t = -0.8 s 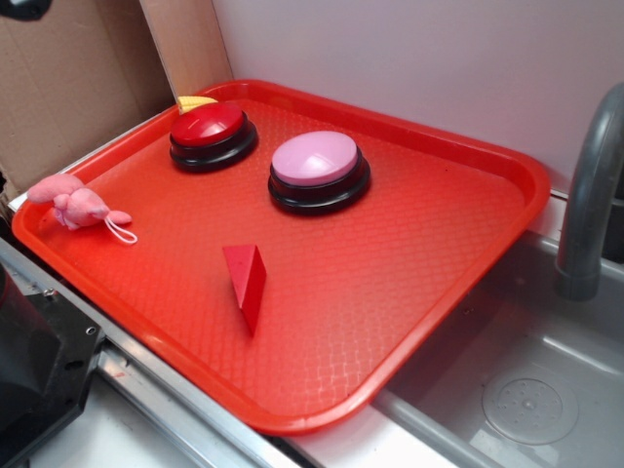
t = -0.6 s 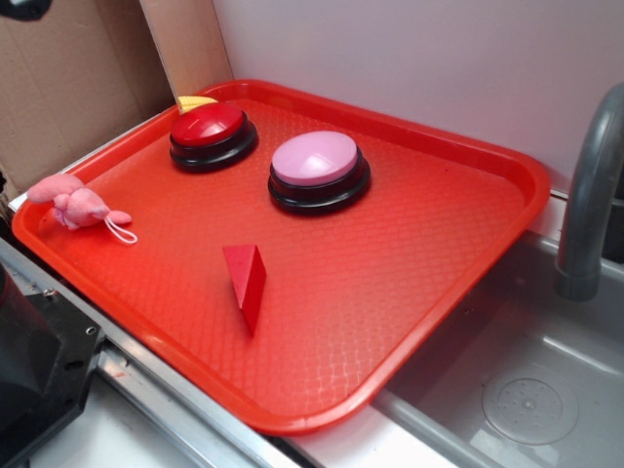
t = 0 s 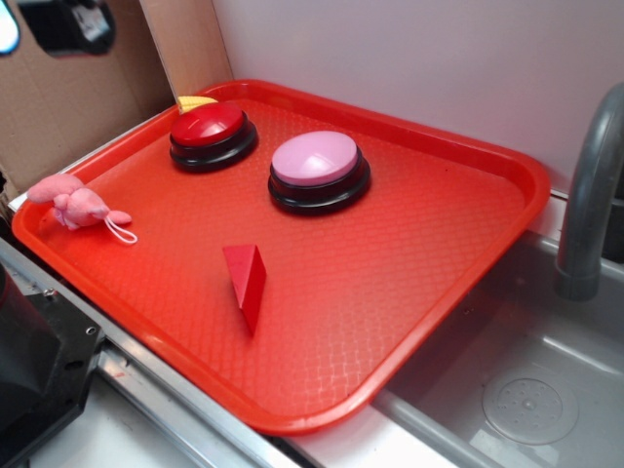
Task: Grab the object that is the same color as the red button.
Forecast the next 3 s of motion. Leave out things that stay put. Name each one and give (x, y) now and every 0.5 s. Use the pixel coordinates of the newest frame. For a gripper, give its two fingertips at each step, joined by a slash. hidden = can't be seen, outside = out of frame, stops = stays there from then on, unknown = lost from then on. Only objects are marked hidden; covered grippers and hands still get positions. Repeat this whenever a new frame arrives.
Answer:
red triangular block: (246, 284) (246, 284) (246, 284) (246, 284) (246, 285) (207, 199) (147, 60)
robot's right gripper: (14, 54)/(88, 50) (97, 155)/(185, 139) (169, 240)/(255, 224) (215, 285)/(297, 270) (233, 291)/(288, 281) (216, 207)/(260, 210) (162, 58)/(199, 65)

